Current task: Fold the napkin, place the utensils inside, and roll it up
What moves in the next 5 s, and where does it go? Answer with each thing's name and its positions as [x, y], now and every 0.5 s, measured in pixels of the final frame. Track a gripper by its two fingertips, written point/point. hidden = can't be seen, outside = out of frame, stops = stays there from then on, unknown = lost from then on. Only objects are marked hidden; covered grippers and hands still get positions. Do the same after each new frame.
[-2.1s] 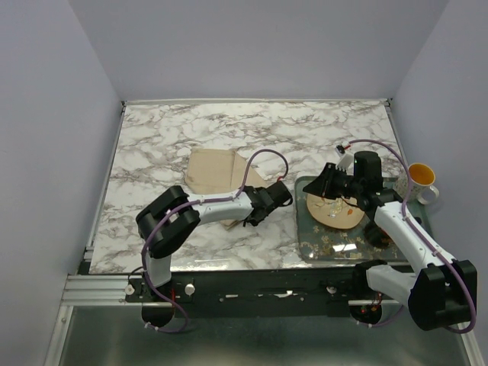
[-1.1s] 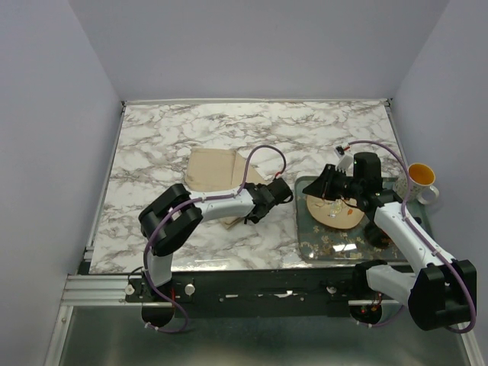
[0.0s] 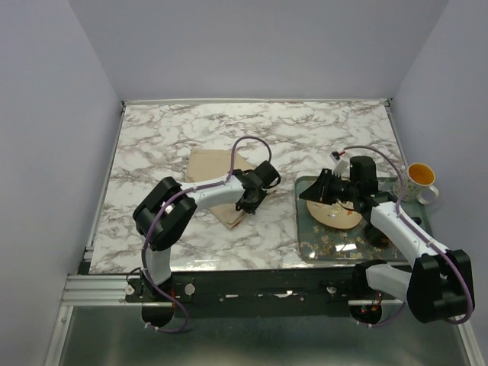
beige cloth napkin: [226, 185] [230, 189] [233, 193] stops
robot's left gripper: [247, 210]/[247, 210] [251, 209]/[251, 210] [256, 213]/[256, 213] [258, 214]/[258, 214] [258, 214]/[258, 214] [258, 214]/[258, 214] [258, 215]/[258, 215] [258, 215]/[258, 215] [253, 213]/[263, 216] [252, 211]/[263, 221] [250, 217]/[266, 235]
robot's right gripper: [301, 195]/[303, 195] [286, 195]/[292, 198] [269, 193]/[278, 201] [260, 196]/[273, 204] [261, 193]/[275, 202] [264, 200]/[278, 210] [259, 206]/[268, 214] [256, 206]/[262, 211] [261, 211]/[261, 211] [266, 211]/[266, 211] [267, 212]/[267, 212]

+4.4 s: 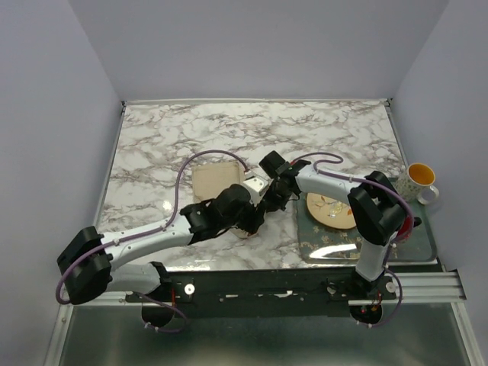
robot's left gripper: [250, 210]/[262, 219] [250, 216]/[266, 234] [253, 214]/[268, 230] [252, 214]/[261, 224] [253, 218]/[259, 224] [258, 222]/[258, 222] stops
robot's right gripper: [266, 210]/[266, 210] [267, 212]/[267, 212] [268, 213]/[268, 213] [268, 213]/[268, 213] [268, 213]/[268, 213] [269, 213]/[269, 214] [265, 195]/[282, 201] [269, 193]/[287, 190] [266, 195]/[281, 198] [270, 197]/[287, 199] [267, 201]/[278, 203]

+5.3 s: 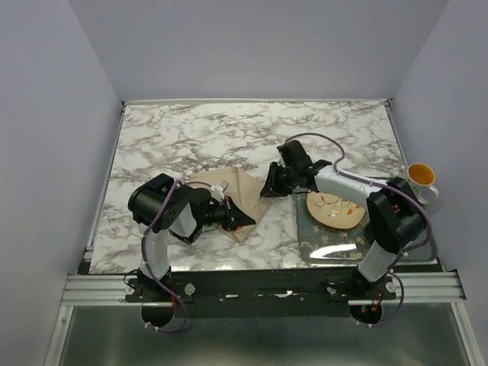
robot's left gripper: [255, 221]/[255, 221] [255, 221]/[255, 221] [255, 221]/[255, 221] [256, 221]/[256, 221] [257, 218]/[257, 218] [257, 217]/[257, 217] [258, 216]/[258, 216] [256, 218]/[259, 214] [242, 203]/[253, 201] [253, 218]/[265, 225] [256, 218]/[268, 227]
robot's right gripper: [261, 194]/[265, 195] [260, 196]/[264, 198] [258, 198]/[269, 200] [256, 208]/[267, 214] [255, 209]/[267, 219] [254, 208]/[260, 214] [254, 210]/[254, 210] [256, 212]/[256, 212] [258, 213]/[258, 213] [265, 211]/[265, 211] [269, 217]/[269, 217]

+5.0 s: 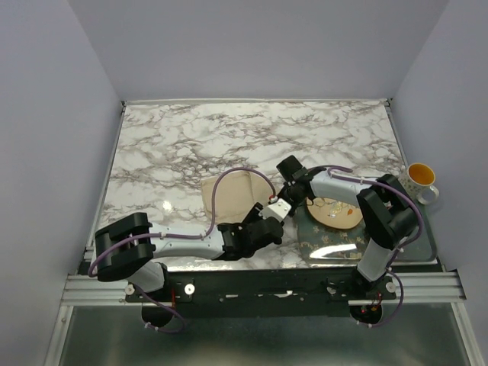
robot's left gripper: [256, 218]/[268, 227] [259, 219]/[268, 227] [259, 220]/[264, 224] [262, 222]/[263, 223] [252, 218]/[253, 218] [254, 219]/[255, 219] stops
robot's right gripper: [269, 217]/[269, 217] [269, 216]/[269, 216] [269, 217]/[269, 217] [267, 214]/[269, 216] [262, 204]/[276, 214] [263, 185]/[278, 190] [259, 185]/[278, 191] [267, 193]/[276, 196] [269, 193]/[276, 195] [264, 187]/[280, 190] [262, 183]/[275, 184]

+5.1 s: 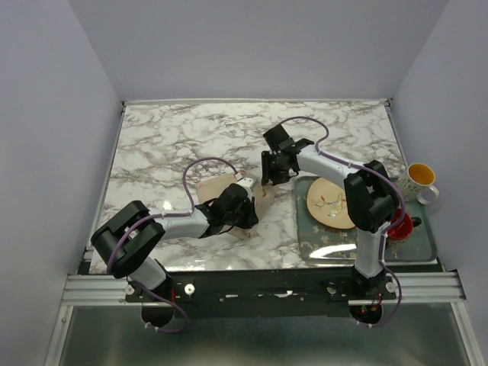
robot's left gripper: [256, 220]/[257, 220] [257, 220]/[258, 220] [257, 219]/[258, 219] [254, 219]/[255, 219] [254, 219]/[254, 218] [254, 218]/[255, 218] [255, 219]/[255, 219] [255, 219]/[255, 218] [240, 203]/[251, 203] [259, 212]/[270, 218] [255, 211]/[266, 219]
robot's right gripper: [264, 183]/[273, 183] [273, 186]/[275, 186] [264, 181]/[283, 181] [263, 197]/[279, 202] [259, 198]/[269, 204] [256, 197]/[263, 203] [257, 200]/[260, 203] [259, 202]/[259, 202] [261, 202]/[261, 202] [263, 198]/[263, 198] [266, 202]/[266, 202]

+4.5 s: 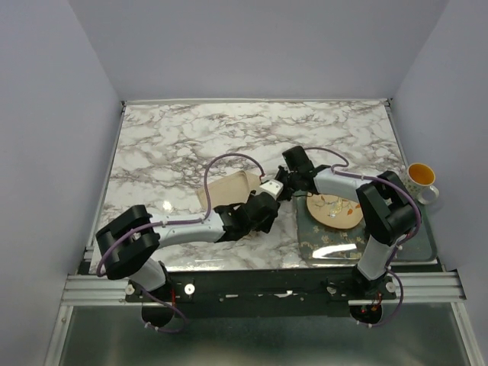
robot's left gripper: [259, 212]/[270, 218] [255, 211]/[266, 219] [259, 215]/[260, 216] [257, 214]/[257, 214] [248, 213]/[249, 213] stops
robot's right gripper: [264, 198]/[264, 198] [266, 202]/[266, 202] [266, 202]/[266, 202] [265, 200]/[266, 201] [258, 192]/[273, 200] [256, 186]/[272, 193] [246, 194]/[261, 202] [246, 198]/[259, 206] stops

